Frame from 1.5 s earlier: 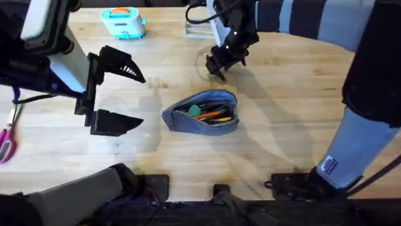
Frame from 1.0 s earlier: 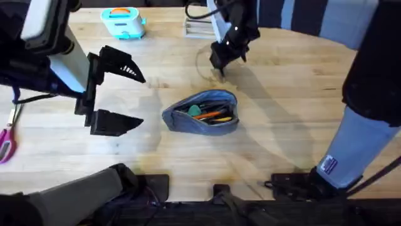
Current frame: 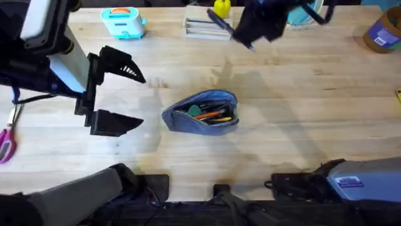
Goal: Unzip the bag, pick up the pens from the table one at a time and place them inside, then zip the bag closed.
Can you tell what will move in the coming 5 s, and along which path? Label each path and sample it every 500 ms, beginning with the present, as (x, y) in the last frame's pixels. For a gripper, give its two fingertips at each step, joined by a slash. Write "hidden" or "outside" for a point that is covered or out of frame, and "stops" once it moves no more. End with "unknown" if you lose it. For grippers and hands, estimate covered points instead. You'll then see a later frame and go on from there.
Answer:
black pen: (231, 30) hidden hidden hidden hidden hidden hidden (210, 111) (210, 111) hidden hidden
robot's left gripper: (145, 81)/(144, 118) (145, 81)/(144, 117) (145, 81)/(144, 117) (145, 81)/(144, 118) (145, 81)/(144, 118) (143, 84)/(142, 120) (128, 85)/(130, 120) (130, 91)/(130, 117) (140, 87)/(139, 114) (144, 87)/(142, 114) (143, 90)/(141, 116)
robot's right gripper: (234, 34)/(234, 34) (230, 88)/(230, 88) (222, 103)/(222, 103) (200, 108)/(200, 108) (198, 118)/(194, 105) (202, 127)/(194, 99) (195, 116)/(193, 83) (174, 105)/(185, 72) (151, 93)/(183, 79) (148, 123)/(184, 112) (152, 122)/(187, 121)

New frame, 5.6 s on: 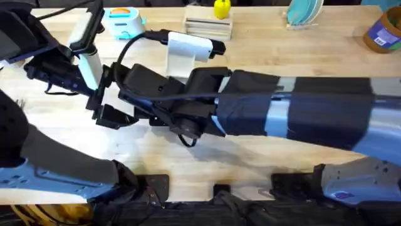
blue-gray zippered pouch: hidden hidden (200, 109) (201, 109) (202, 108) (202, 107) (203, 106) (203, 106) (205, 104) (206, 100) (207, 100)
robot's left gripper: (143, 91)/(140, 117) (143, 91)/(140, 117) (143, 91)/(140, 117) (146, 84)/(145, 111) (168, 79)/(164, 107) (178, 80)/(174, 106) (179, 91)/(179, 92) (179, 92)/(179, 92) (181, 92)/(181, 92) stops
robot's right gripper: (153, 109)/(181, 111) (168, 108)/(173, 108) (172, 107)/(172, 107) (176, 88)/(176, 88) (177, 88)/(177, 88) (177, 88)/(177, 88) (177, 87)/(177, 87) (201, 90)/(201, 90) (233, 85)/(233, 86) (248, 79)/(249, 79) (251, 90)/(251, 90)

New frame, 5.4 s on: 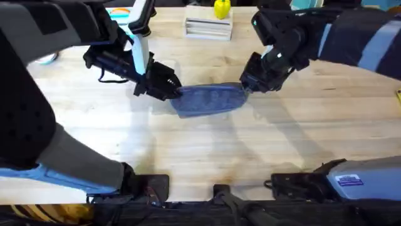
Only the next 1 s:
robot's left gripper: (183, 91)/(183, 91) (179, 93)/(179, 93) (180, 82)/(178, 106)
robot's right gripper: (251, 86)/(251, 86) (248, 32)/(280, 42) (247, 34)/(279, 42)

